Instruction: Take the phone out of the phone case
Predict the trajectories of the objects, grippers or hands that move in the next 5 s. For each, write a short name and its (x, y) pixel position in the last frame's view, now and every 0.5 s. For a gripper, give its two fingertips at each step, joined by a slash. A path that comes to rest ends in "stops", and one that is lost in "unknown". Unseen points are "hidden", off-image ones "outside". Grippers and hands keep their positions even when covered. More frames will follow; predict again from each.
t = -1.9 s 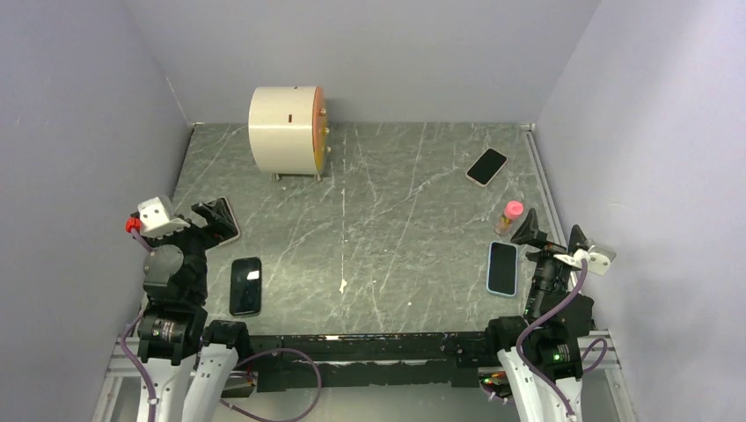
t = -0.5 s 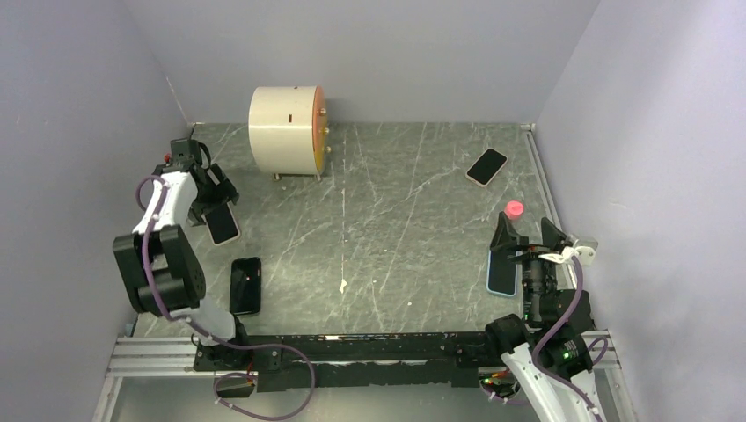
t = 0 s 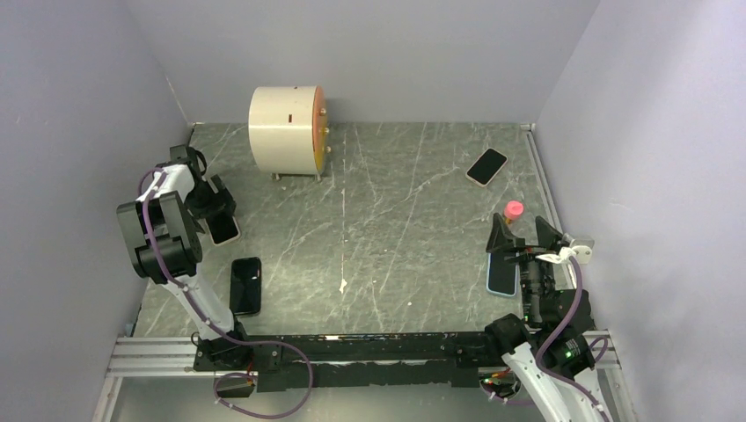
black smartphone: (221, 223) (221, 223) (224, 223) (226, 224) (239, 225) (272, 223) (304, 226) (324, 229) (337, 236) (340, 234) (348, 232)
beige phone case: (221, 223) (221, 223) (224, 223) (226, 224) (239, 225) (272, 223) (304, 226) (324, 229) (337, 236) (340, 234) (348, 232)
robot's left gripper: (205, 232)/(232, 216) (206, 228)/(233, 213) (204, 230)/(232, 215) (208, 224)/(229, 213) (226, 223)/(248, 212) (262, 218)/(280, 203) (296, 224)/(311, 211) (315, 229)/(328, 217) (330, 236)/(345, 226) (331, 230)/(345, 222) (330, 228)/(347, 223)
robot's right gripper: (497, 212)/(537, 215) (497, 212)/(537, 214) (496, 212)/(536, 214) (496, 212)/(536, 213) (495, 212)/(536, 214) (481, 210)/(519, 212) (425, 251)/(453, 244) (373, 260)/(399, 248) (338, 251)/(364, 240) (342, 243)/(349, 240) (355, 241)/(357, 240)

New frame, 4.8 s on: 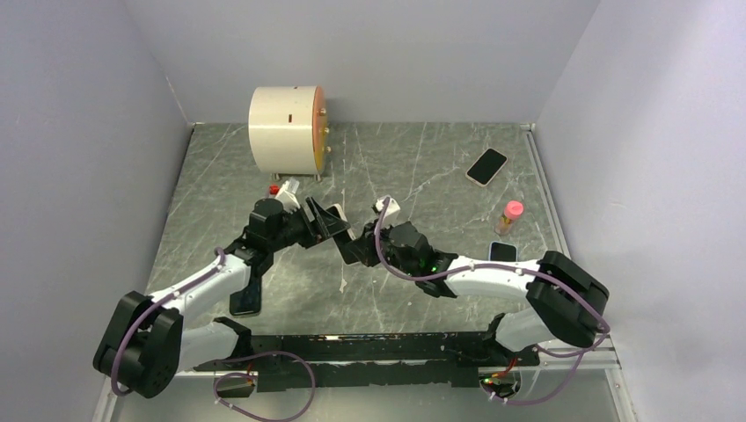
black smartphone: (344, 234) (357, 228) (366, 225) (358, 233) (354, 233) (347, 224) (341, 210) (335, 205) stops
beige phone case: (344, 234) (357, 228) (366, 225) (358, 233) (354, 233) (347, 224) (341, 210) (335, 205) stops
robot's left gripper: (333, 231)/(347, 224) (328, 218)/(347, 221) (346, 221)/(355, 230) (350, 222)/(354, 229) (352, 224)/(353, 225) (340, 213)/(341, 213) (332, 199)/(332, 200) (325, 196)/(326, 196) stops
robot's right gripper: (349, 243)/(351, 242) (372, 236)/(374, 236) (374, 236)/(374, 235) (368, 241)/(368, 240) (365, 242)/(365, 241) (364, 237)/(367, 221) (357, 236)/(361, 222) (352, 233)/(353, 224) stops

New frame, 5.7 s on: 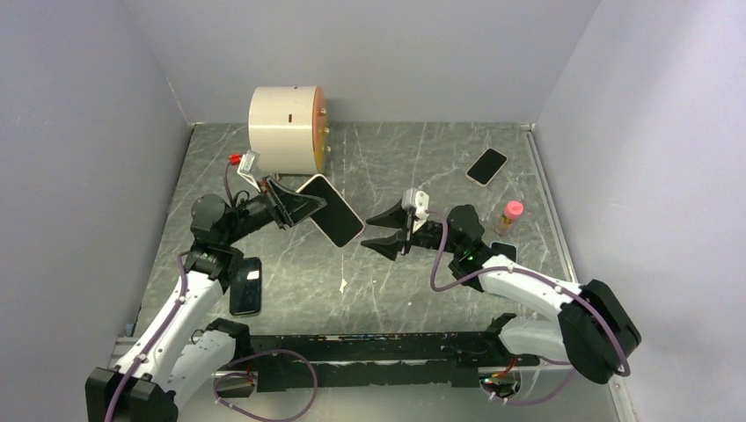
black smartphone: (330, 211) (331, 223) (331, 225) (330, 227) (329, 229) (329, 230) (327, 236) stops
beige phone case: (330, 211) (331, 223) (331, 225) (330, 227) (329, 229) (329, 230) (327, 236) stops
robot's left gripper: (324, 199)/(325, 199) (328, 211)/(329, 212) (329, 213)/(329, 215) (329, 217)/(329, 218) (328, 218)/(328, 219) (328, 219)/(328, 220) (327, 220)/(327, 222) (323, 227)/(324, 229) stops
robot's right gripper: (361, 241)/(366, 221) (365, 251)/(367, 228) (360, 253)/(359, 233) (355, 256)/(352, 239) (354, 259)/(352, 252) (353, 258)/(351, 253) (350, 252)/(349, 251) (354, 267)/(348, 247) (344, 270)/(338, 253) (342, 268)/(341, 265) (345, 263)/(344, 261)

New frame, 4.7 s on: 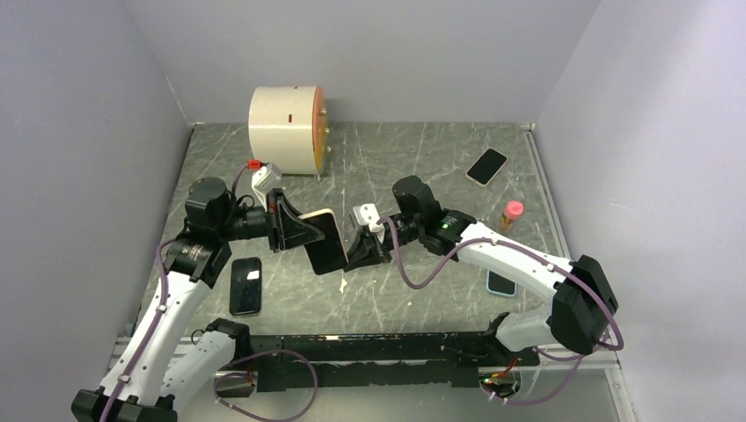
robot's right gripper: (343, 266)/(342, 264) (345, 262)/(344, 259) (338, 246)/(338, 246) (348, 255)/(346, 244) (353, 272)/(350, 257) (348, 267)/(346, 254) (352, 268)/(350, 256) (353, 269)/(351, 255) (354, 274)/(351, 260) (353, 274)/(349, 260) (350, 269)/(348, 262)

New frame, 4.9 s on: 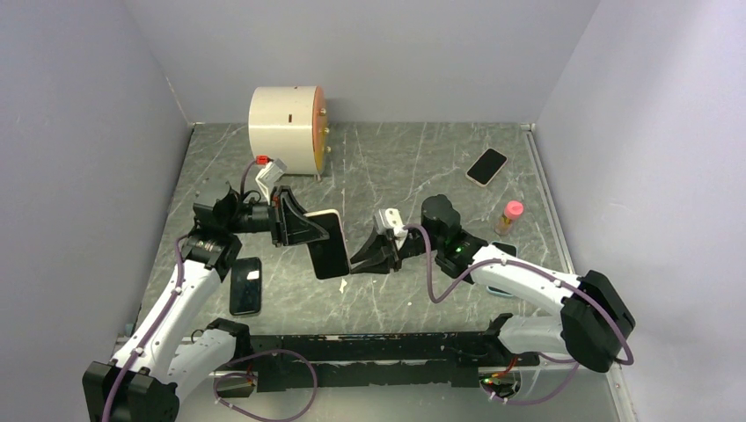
black smartphone: (328, 244) (328, 239) (336, 237) (345, 234) (354, 237) (360, 234) (363, 233) (366, 232) stops
beige phone case: (328, 244) (328, 239) (336, 237) (345, 234) (354, 237) (360, 234) (365, 233) (370, 232) (372, 232) stops
robot's left gripper: (330, 232)/(330, 234) (331, 226)/(331, 228) (338, 225)/(338, 227) (345, 220)/(346, 222) (357, 224)/(357, 226) (360, 213)/(365, 220) (334, 204)/(353, 208) (335, 218)/(359, 229) (359, 233)/(379, 248) (366, 235)/(381, 248) (365, 236)/(377, 245)
robot's right gripper: (350, 270)/(348, 262) (348, 256)/(348, 249) (349, 249)/(348, 240) (353, 239)/(354, 232) (363, 242)/(363, 241) (370, 244)/(370, 244) (374, 241)/(374, 240) (377, 239)/(378, 239) stops

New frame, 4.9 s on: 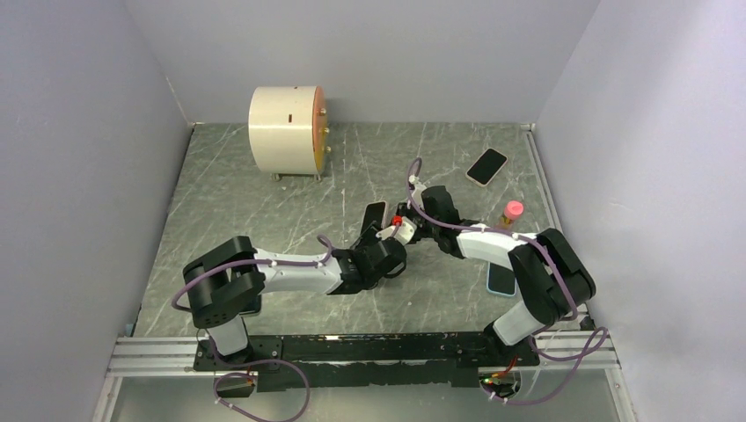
black smartphone: (371, 230) (373, 231) (370, 232) (366, 233) (354, 224) (342, 215) (338, 210) (334, 208) (335, 210) (337, 213) (339, 215)
beige phone case: (375, 230) (380, 229) (381, 226) (390, 204) (394, 209) (399, 213) stops
robot's left gripper: (365, 235)/(377, 245) (369, 239)/(371, 240) (364, 242)/(365, 243) (357, 245)/(358, 245) (343, 232)/(344, 233) (335, 225)/(336, 226) (336, 220)/(337, 220) (329, 217)/(330, 217) (326, 224)/(330, 227) (329, 223)/(339, 230) (332, 222)/(355, 233)
robot's right gripper: (381, 236)/(381, 236) (381, 236)/(382, 236) (383, 235)/(384, 235) (398, 215)/(399, 216) (408, 218)/(412, 219) (407, 212)/(429, 216) (423, 216)/(450, 220) (435, 207)/(463, 212) stops

